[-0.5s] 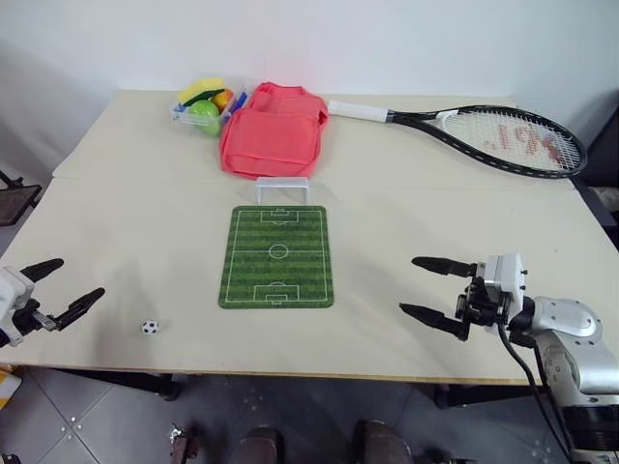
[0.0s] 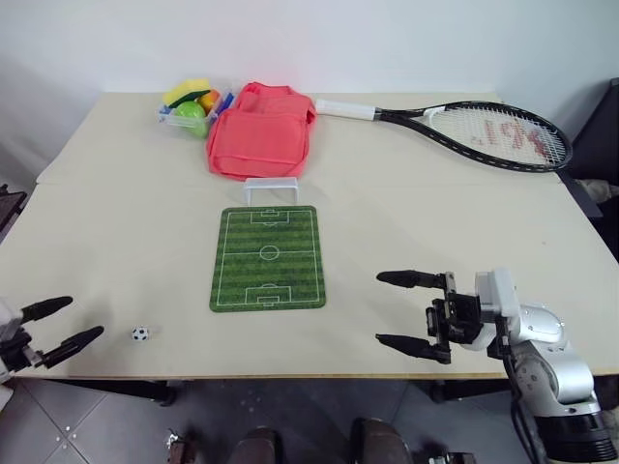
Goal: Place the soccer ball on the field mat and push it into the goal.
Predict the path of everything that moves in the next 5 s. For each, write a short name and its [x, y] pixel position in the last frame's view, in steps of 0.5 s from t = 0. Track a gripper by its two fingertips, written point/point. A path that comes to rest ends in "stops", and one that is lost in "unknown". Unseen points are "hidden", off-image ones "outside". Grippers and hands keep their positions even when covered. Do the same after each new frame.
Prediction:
small black and white soccer ball: [140, 334] [144, 331] [147, 329] [149, 325] [266, 273] [280, 291] [280, 286] [277, 285] [280, 285] [282, 276] [283, 262]
left gripper: [73, 299]/[103, 329] [111, 305]/[135, 336] [150, 312]/[166, 343] [161, 313]/[169, 325] [279, 263]/[282, 279] [291, 285]/[294, 300] [294, 273]/[299, 310] [276, 264]/[281, 302] [249, 312]/[251, 325] [274, 299]/[276, 305] [293, 264]/[296, 270]
right gripper: [376, 276]/[375, 336] [372, 278]/[371, 339] [368, 279]/[368, 342] [368, 272]/[365, 333] [418, 266]/[408, 316] [440, 279]/[426, 330] [429, 273]/[415, 323] [417, 270]/[404, 320] [419, 267]/[408, 320] [424, 279]/[412, 330] [429, 291]/[414, 341]

